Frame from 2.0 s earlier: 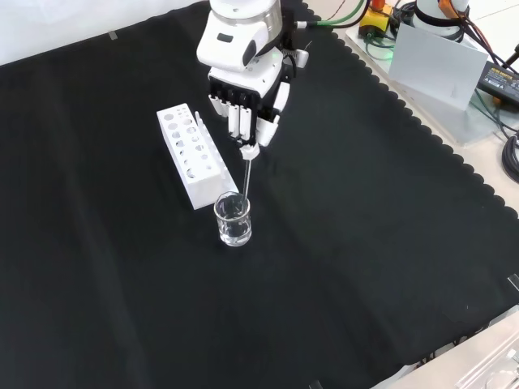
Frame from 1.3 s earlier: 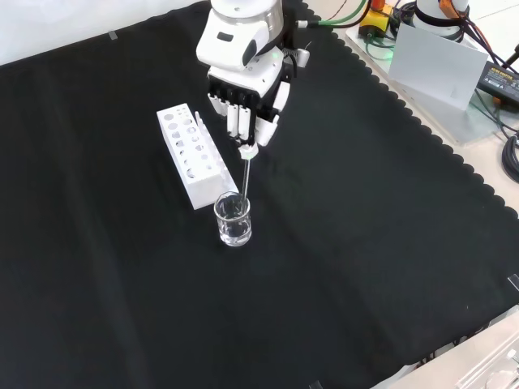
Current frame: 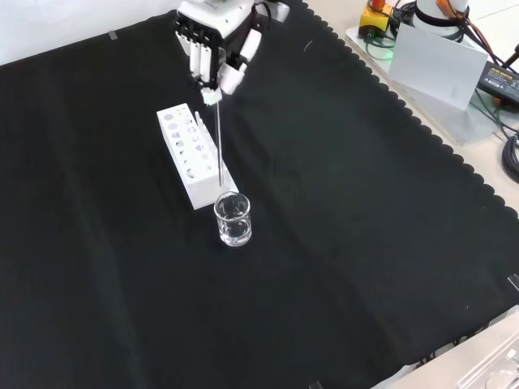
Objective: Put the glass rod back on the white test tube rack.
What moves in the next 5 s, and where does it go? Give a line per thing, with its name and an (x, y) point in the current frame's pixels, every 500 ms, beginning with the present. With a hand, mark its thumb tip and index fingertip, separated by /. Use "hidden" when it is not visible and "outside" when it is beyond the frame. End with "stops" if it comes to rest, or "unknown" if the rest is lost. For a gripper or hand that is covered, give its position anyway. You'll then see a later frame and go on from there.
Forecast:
glass rod: (218, 131) (200, 112) (183, 95) (175, 80) (179, 76) (186, 73) (192, 75) (194, 76) (199, 85) (204, 96) (203, 96)
white five-fingered robot hand: (225, 88)/(212, 96) (205, 70)/(192, 77) (186, 52)/(173, 57) (178, 35)/(165, 40) (182, 33)/(169, 37) (189, 32)/(176, 36) (194, 34)/(182, 38) (197, 35)/(185, 40) (203, 43)/(191, 48) (208, 52)/(196, 58) (206, 54)/(194, 60)

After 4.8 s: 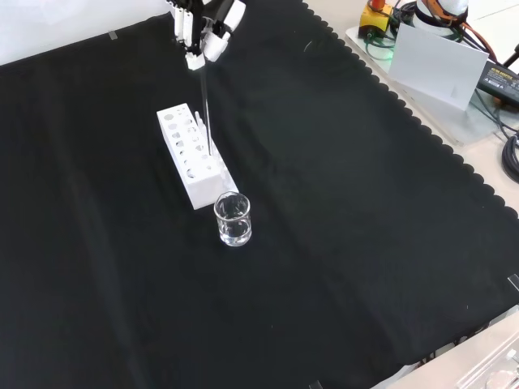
glass rod: (205, 99) (200, 94) (200, 94) (199, 95) (197, 96) (195, 100) (193, 105) (191, 111) (190, 104) (189, 97) (191, 103)
white five-fingered robot hand: (208, 55)/(196, 62) (204, 52)/(191, 58) (204, 52)/(191, 58) (201, 53)/(189, 58) (197, 54)/(185, 60) (195, 58)/(183, 64) (192, 64)/(180, 70) (190, 70)/(178, 75) (189, 62)/(177, 68) (188, 55)/(176, 61) (191, 61)/(178, 66)

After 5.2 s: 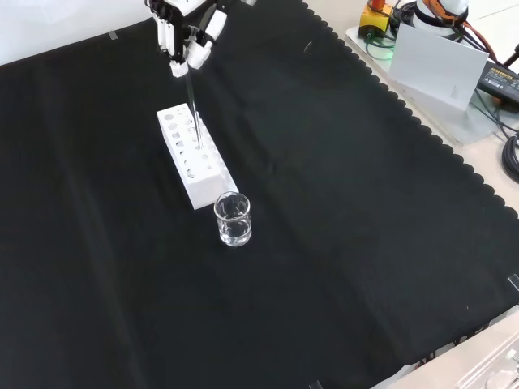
glass rod: (193, 106) (194, 108) (194, 108) (196, 115) (196, 122) (195, 130) stops
white five-fingered robot hand: (192, 64)/(180, 70) (192, 65)/(180, 71) (193, 66)/(181, 71) (195, 73)/(183, 80) (194, 81)/(182, 88) (191, 92)/(180, 100) (193, 100)/(182, 108) (195, 100)/(184, 106) (198, 97)/(186, 103) (200, 95)/(183, 102) (201, 93)/(181, 101)

